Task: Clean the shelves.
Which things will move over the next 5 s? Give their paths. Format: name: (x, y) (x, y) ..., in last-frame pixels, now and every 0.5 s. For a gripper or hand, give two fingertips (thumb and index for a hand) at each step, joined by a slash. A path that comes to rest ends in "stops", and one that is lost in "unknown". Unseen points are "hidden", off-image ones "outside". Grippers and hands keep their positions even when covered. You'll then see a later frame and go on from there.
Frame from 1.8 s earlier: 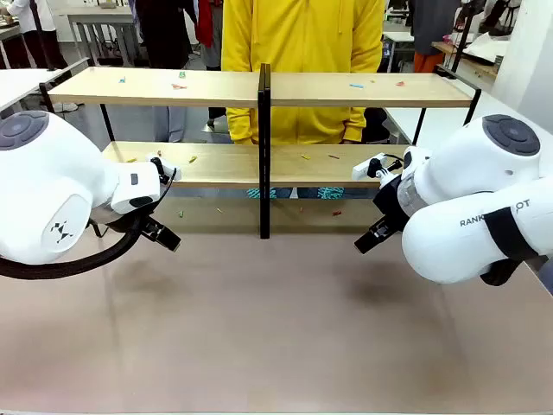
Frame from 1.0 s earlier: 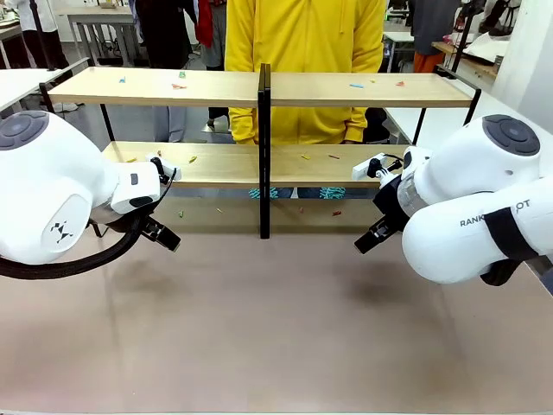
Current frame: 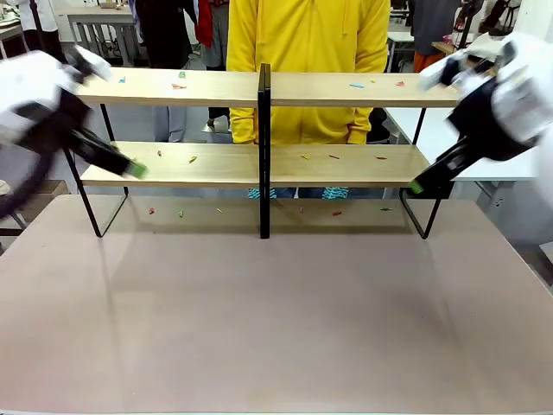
turquoise microfiber duster: (335, 190) (334, 190) (334, 190) (314, 116) (293, 41) (321, 15) (335, 3) (343, 1) (360, 4) (363, 13) (362, 24)
left gripper: (143, 174)/(145, 170) outside outside outside outside (27, 123)/(25, 120) outside outside (68, 70)/(66, 68) (44, 71)/(42, 70) (68, 81)/(66, 79)
right gripper: (412, 189)/(411, 187) (441, 152)/(442, 150) (438, 150)/(440, 148) (433, 157)/(435, 155) (429, 164)/(430, 163) (430, 167)/(432, 166) (431, 170)/(432, 169) (430, 174)/(432, 172) (426, 180)/(428, 178) (422, 185)/(424, 184) (421, 187)/(423, 185)
hand on the right: (342, 168)/(347, 179) (341, 168)/(347, 179) (341, 168)/(347, 179) (334, 111)/(334, 124) (327, 54)/(321, 68) (332, 16)/(326, 23) (338, 1)/(332, 4) (342, 1)/(336, 6) (343, 5)/(338, 16) (348, 17)/(341, 27) (349, 23)/(342, 33)

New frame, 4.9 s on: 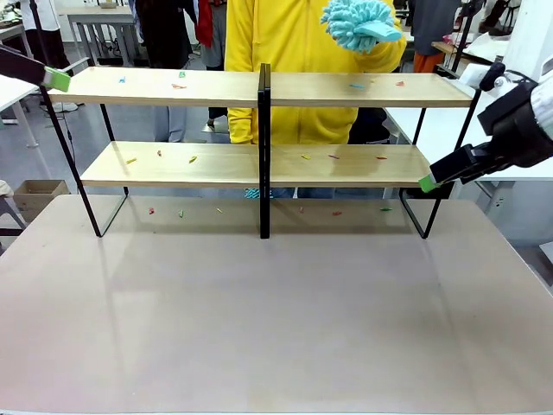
left gripper: (68, 84)/(67, 82) (67, 67)/(66, 66) (67, 51)/(65, 50) (69, 51)/(67, 50) (72, 54)/(70, 53) (75, 58)/(73, 57) (70, 60)/(68, 59) (64, 62)/(62, 61) (65, 63)/(64, 61) stops
right gripper: (421, 187)/(423, 185) (423, 187)/(425, 185) (425, 187)/(426, 185) (425, 184)/(427, 182) (426, 180)/(427, 178) (426, 176)/(428, 174) (426, 177)/(427, 175) (425, 178)/(427, 176) (425, 168)/(427, 166) (425, 157)/(427, 156) (429, 142)/(431, 142)

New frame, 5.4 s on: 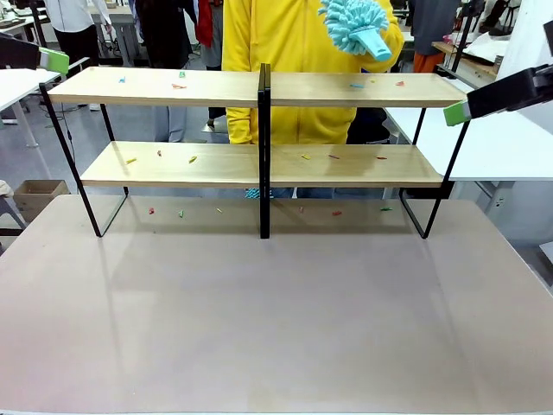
turquoise microfiber duster: (357, 28) (359, 27) (361, 26) (362, 26) (364, 25) (365, 24) (365, 24) (365, 24) (365, 24) (370, 23) (380, 17)
right gripper: (445, 118)/(448, 118) (457, 95)/(460, 97) (465, 77)/(471, 85) (464, 72)/(474, 87) (462, 51)/(475, 80) (459, 31)/(476, 73) (444, 16)/(462, 67) (409, 11)/(428, 63) (374, 5)/(394, 59) (370, 23)/(383, 47) (378, 21)/(388, 35)
hand on the right: (347, 25)/(340, 35) (348, 25)/(341, 34) (349, 23)/(342, 33) (350, 23)/(343, 33) (351, 22)/(344, 32) (352, 21)/(345, 31) (353, 21)/(346, 30) (353, 21)/(346, 31) (353, 22)/(347, 31) (357, 22)/(350, 31) (352, 70)/(349, 82)

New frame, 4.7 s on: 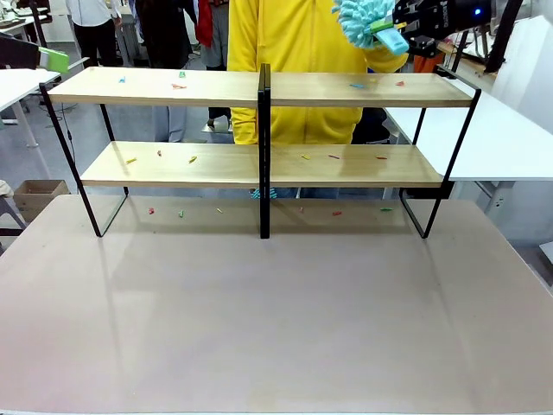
turquoise microfiber duster: (372, 22) (386, 14) (510, 3) hidden hidden hidden hidden (493, 31) (499, 35) (455, 52) (410, 70)
turquoise microfiber duster: (264, 191) (267, 191) (263, 192) hidden hidden hidden hidden (292, 131) (289, 105) (323, 115) (356, 126)
right gripper: (370, 29)/(379, 43) (383, 16)/(393, 30) outside outside outside outside outside outside outside outside (410, 98)/(420, 86)
hand on the left: (257, 169)/(251, 180) (265, 172)/(259, 183) (259, 182)/(252, 193) (251, 190)/(244, 198) (247, 192)/(239, 200) (264, 173)/(258, 182) (286, 150)/(282, 161) (279, 116)/(273, 124) (291, 79)/(285, 89) (321, 83)/(316, 93) (351, 88)/(346, 98)
hand on the right: (359, 22)/(353, 31) (347, 102)/(346, 115) (357, 159)/(361, 171) (332, 188)/(337, 197) (328, 194)/(334, 201) (326, 174)/(331, 183) (323, 150)/(327, 161) (353, 164)/(359, 176) (357, 165)/(362, 177) outside outside

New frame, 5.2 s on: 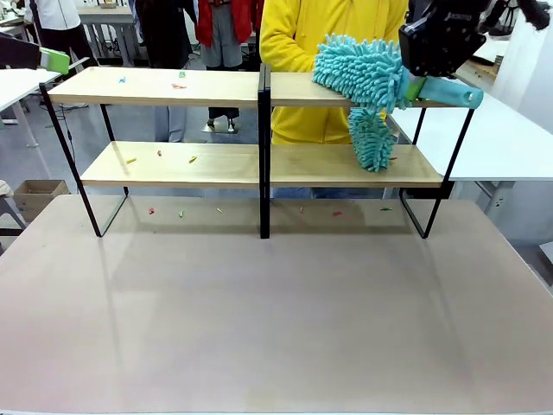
turquoise microfiber duster: (392, 77) (440, 68) (450, 21) (437, 28) (493, 15) hidden hidden (502, 20) (480, 54) (488, 60) (499, 41)
turquoise microfiber duster: (369, 130) (394, 135) (402, 142) (341, 171) hidden hidden hidden (241, 161) (233, 139) (215, 171) (155, 178)
right gripper: (410, 98)/(420, 86) (450, 87)/(461, 79) (459, 39)/(469, 32) (457, 47)/(466, 38) outside outside outside outside (528, 69)/(531, 56) (536, 73)/(539, 60) (544, 59)/(547, 47)
hand on the left: (363, 90)/(359, 99) (377, 95)/(373, 107) (368, 107)/(365, 121) (302, 142)/(297, 153) (253, 185)/(247, 195) (244, 191)/(237, 200) (247, 188)/(241, 196) (241, 135)/(234, 145) (235, 103)/(228, 112) (226, 133)/(216, 138) (190, 139)/(176, 143)
hand on the right: outside (362, 162)/(366, 174) (361, 163)/(365, 175) (359, 167)/(363, 179) (340, 191)/(346, 199) (341, 194)/(347, 201) (343, 191)/(348, 199) (340, 176)/(343, 186) (346, 162)/(351, 173) (339, 156)/(343, 168) (333, 156)/(337, 168)

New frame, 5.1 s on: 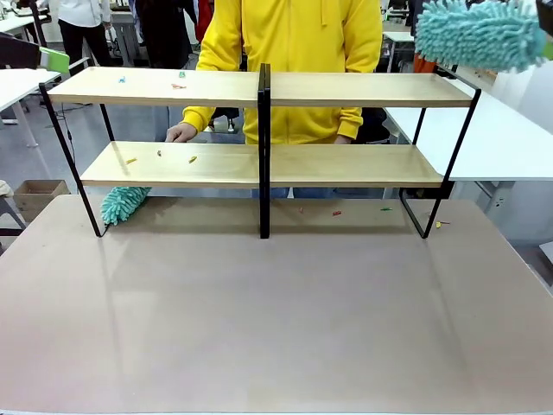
turquoise microfiber duster: (501, 37) (493, 32) hidden hidden hidden hidden (509, 35) (399, 166) (378, 181) (379, 182) (449, 188)
turquoise microfiber duster: (143, 180) (163, 167) (155, 166) (143, 168) hidden hidden hidden (224, 115) (217, 119) (152, 123) (116, 128)
right gripper: (546, 56)/(549, 44) (548, 53)/(551, 40) outside outside outside outside outside (491, 146)/(489, 131) (453, 165)/(451, 151) (378, 171)/(378, 159) outside
hand on the left: (182, 140)/(168, 144) (198, 140)/(187, 143) (194, 140)/(182, 142) (190, 144)/(179, 146) (213, 161)/(203, 166) (235, 179)/(227, 186) (240, 165)/(233, 174) (213, 71)/(204, 80) (226, 75)/(216, 83) (190, 88)/(177, 94) (169, 102)/(157, 108)
hand on the right: (332, 156)/(336, 168) (340, 156)/(344, 168) (344, 156)/(349, 168) (347, 158)/(351, 170) (344, 171)/(349, 181) (341, 184)/(346, 193) (339, 192)/(345, 200) outside outside outside outside

